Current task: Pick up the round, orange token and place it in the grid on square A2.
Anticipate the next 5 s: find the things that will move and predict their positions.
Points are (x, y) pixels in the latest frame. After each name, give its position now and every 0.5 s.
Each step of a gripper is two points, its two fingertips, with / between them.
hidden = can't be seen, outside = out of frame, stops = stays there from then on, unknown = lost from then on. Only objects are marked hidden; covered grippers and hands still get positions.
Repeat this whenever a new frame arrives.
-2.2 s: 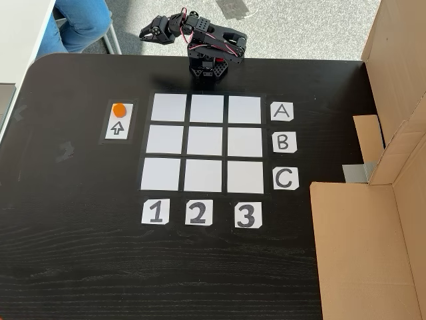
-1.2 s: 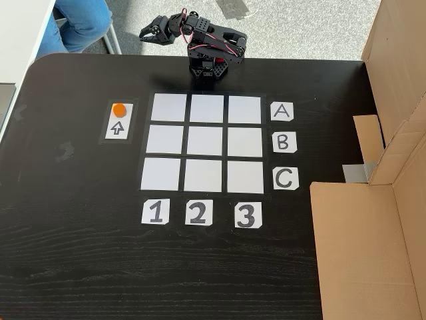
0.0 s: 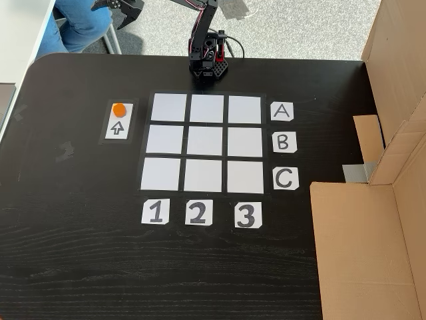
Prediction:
round orange token: (119, 110) (119, 110) (119, 110) (119, 110) (119, 110) (119, 110) (119, 110) (119, 110) (121, 109) (116, 98) (120, 84)
gripper: (116, 28)/(95, 16) (115, 52)/(93, 46) (122, 73)/(98, 72) (123, 85)/(97, 87) (125, 97)/(99, 100) (131, 104)/(106, 109) (132, 108)/(107, 115) (130, 110)/(106, 116) (129, 112)/(121, 114) (123, 101)/(115, 102) (124, 86)/(116, 89)

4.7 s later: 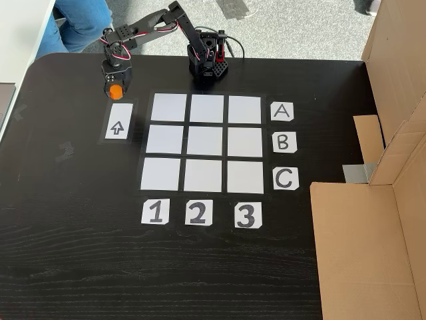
round orange token: (116, 91) (122, 79) (136, 74) (159, 82) (182, 89) (197, 96) (204, 101) stops
gripper: (122, 94)/(114, 96) (127, 80)/(121, 84) (137, 74)/(135, 79) (156, 77)/(158, 82) (183, 90)/(188, 94) (194, 95)/(201, 99) (202, 102)/(209, 105) (202, 101)/(209, 104) (200, 102)/(210, 106) (197, 104)/(216, 112) (175, 109)/(187, 120)

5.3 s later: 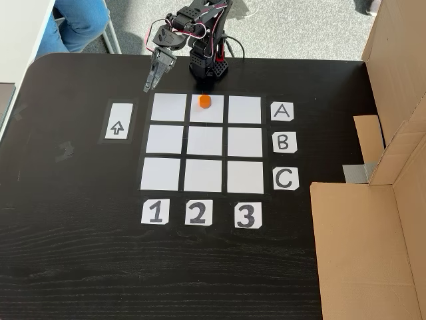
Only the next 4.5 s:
gripper: (145, 91)/(148, 94) (109, 35)/(101, 22) (114, 12)/(114, 12) (132, 34)/(131, 34) (135, 40)/(135, 40) stops

